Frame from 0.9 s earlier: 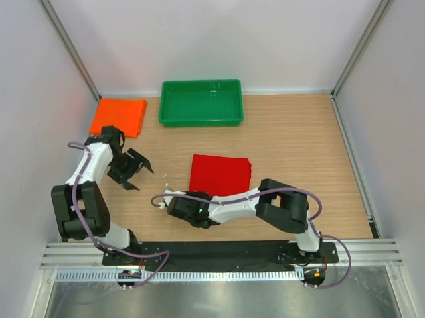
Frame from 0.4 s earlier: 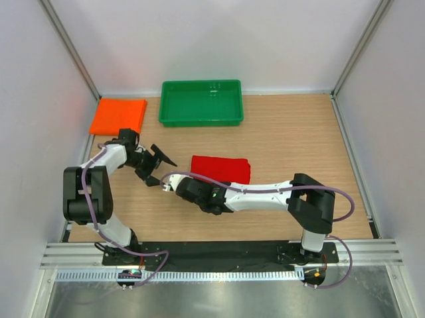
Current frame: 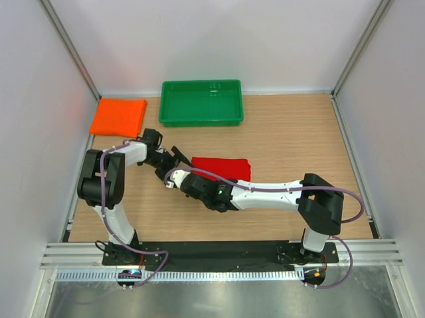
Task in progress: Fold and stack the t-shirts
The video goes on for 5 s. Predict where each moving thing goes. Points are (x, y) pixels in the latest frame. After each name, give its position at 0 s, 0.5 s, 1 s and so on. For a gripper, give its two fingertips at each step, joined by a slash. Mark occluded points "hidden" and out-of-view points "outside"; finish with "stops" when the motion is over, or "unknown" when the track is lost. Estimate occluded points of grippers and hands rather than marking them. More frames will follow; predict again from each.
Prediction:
folded red t-shirt: (220, 180) (221, 181) (221, 181) (221, 181) (216, 180) (181, 176) (145, 152) (133, 121) (134, 105) (138, 103) (139, 104)
robot's left gripper: (183, 184)/(194, 167) (191, 178)/(200, 161) (197, 175)/(204, 160) (199, 173)/(204, 164) (196, 165)/(196, 165) (162, 157)/(163, 157) (128, 123)/(129, 123) (124, 93)/(124, 93) (126, 83)/(126, 83) (132, 82)/(133, 82) (131, 85)/(131, 85)
robot's right gripper: (205, 184)/(206, 182) (208, 179)/(209, 178) (211, 178)/(212, 177) (211, 177)/(212, 175) (213, 180)/(226, 165) (238, 186)/(256, 173) (245, 188)/(263, 176) (249, 188)/(268, 177) (249, 188)/(268, 177) (246, 184)/(265, 174) (246, 183)/(265, 172)

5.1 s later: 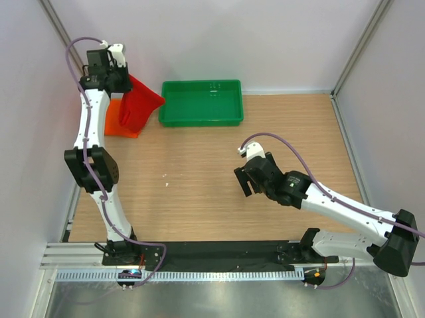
folded red t-shirt: (139, 104) (142, 106) (141, 109) (138, 110) (131, 108) (123, 109) (118, 112) (116, 115) stops
robot's left gripper: (132, 86)/(132, 86) (132, 88)/(132, 88) (131, 90)/(132, 90) (126, 90)/(126, 90) (119, 91)/(119, 91) (108, 88)/(108, 88) (106, 92)/(106, 92) (99, 104)/(100, 104) (87, 92)/(105, 89) (128, 107)/(148, 102) (170, 176)/(187, 169)
robot's right gripper: (246, 182)/(265, 172) (244, 183)/(263, 172) (244, 182)/(263, 172) (243, 183)/(261, 173) (244, 181)/(262, 172) (243, 181)/(260, 172) (243, 183)/(260, 173) (241, 181)/(258, 173) (242, 180)/(259, 172) (245, 182)/(263, 177) (253, 196)/(266, 201)

